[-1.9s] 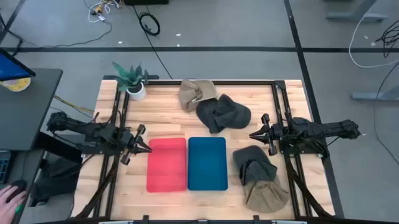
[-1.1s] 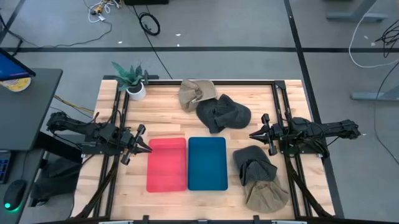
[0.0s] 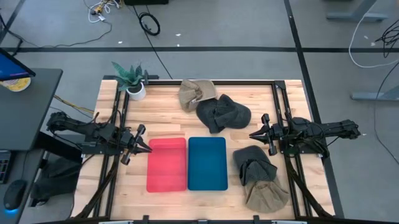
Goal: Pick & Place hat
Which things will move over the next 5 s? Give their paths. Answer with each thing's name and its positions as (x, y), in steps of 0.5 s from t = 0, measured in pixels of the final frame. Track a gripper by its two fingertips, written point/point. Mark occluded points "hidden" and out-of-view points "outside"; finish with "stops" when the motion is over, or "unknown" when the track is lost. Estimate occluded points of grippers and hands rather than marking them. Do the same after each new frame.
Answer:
robot's right gripper: (250, 137)/(249, 136) (250, 137)/(249, 136) (250, 137)/(249, 136) (250, 137)/(249, 136) (250, 137)/(249, 136) (250, 137)/(249, 136) (251, 135)/(251, 134) (273, 122)/(272, 120) (297, 114)/(297, 112) (323, 103)/(322, 102) (307, 77)/(306, 76)

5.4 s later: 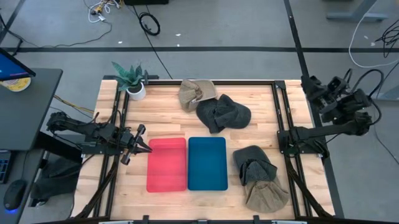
robot's right gripper: (300, 78)/(300, 77) (287, 82)/(287, 80) (278, 96)/(277, 95) (256, 103)/(255, 101) (238, 108)/(238, 106) (223, 116)/(223, 115) (212, 123)/(212, 121) (205, 129)/(205, 127) (199, 132)/(199, 130) (209, 116)/(210, 115) (218, 110)/(219, 109)

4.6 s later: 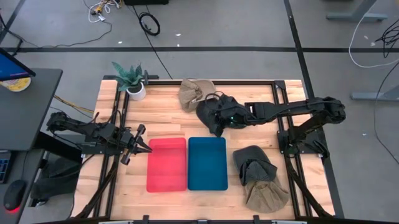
robot's right gripper: (211, 115)/(212, 114) (220, 110)/(221, 109) (227, 107)/(228, 106) (230, 107)/(231, 105) (228, 105)/(236, 100) (224, 105)/(233, 100) (228, 106)/(236, 103) (229, 109)/(238, 106) (230, 114)/(238, 111) (231, 115)/(239, 112) (235, 114)/(236, 113)

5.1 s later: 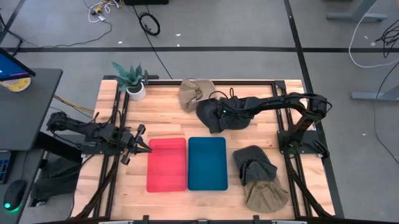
dark grey cap: (233, 114) (231, 112) (222, 115) (216, 126) (215, 134) (216, 149) (215, 156) (214, 163) stops
robot's right gripper: (235, 114)/(236, 113) (234, 108)/(235, 108) (225, 111)/(225, 111) (219, 122)/(219, 121) (219, 128)/(219, 128) (221, 144)/(221, 144) (221, 148)/(221, 148) (217, 160)/(217, 160) (214, 162)/(214, 162) stops

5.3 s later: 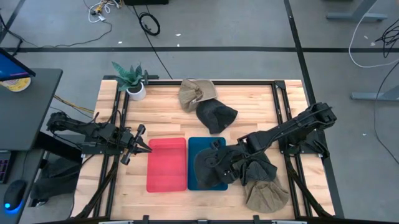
robot's right gripper: (213, 166)/(213, 165) (208, 162)/(208, 162) (207, 156)/(207, 156) (208, 158)/(208, 157) (209, 159)/(207, 155) (223, 150)/(223, 141) (226, 144)/(227, 134) (218, 126)/(219, 117) (218, 115)/(217, 106) (218, 114)/(217, 106) (217, 109)/(218, 109)

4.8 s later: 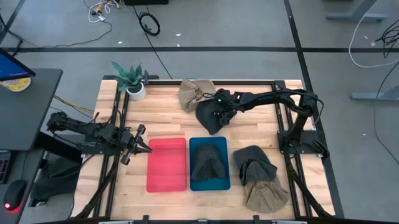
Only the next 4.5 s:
black cap: (215, 116) (212, 116) (209, 135) (211, 151) (210, 159) (208, 160) (207, 161) (205, 163) (205, 165) (204, 166)
robot's right gripper: (217, 110)/(217, 109) (218, 111)/(218, 111) (218, 132)/(218, 132) (219, 149)/(219, 149) (217, 155)/(217, 155) (217, 156)/(217, 156) (215, 157)/(216, 157) (212, 160)/(214, 157) (206, 162)/(209, 156) (197, 175)/(198, 169)

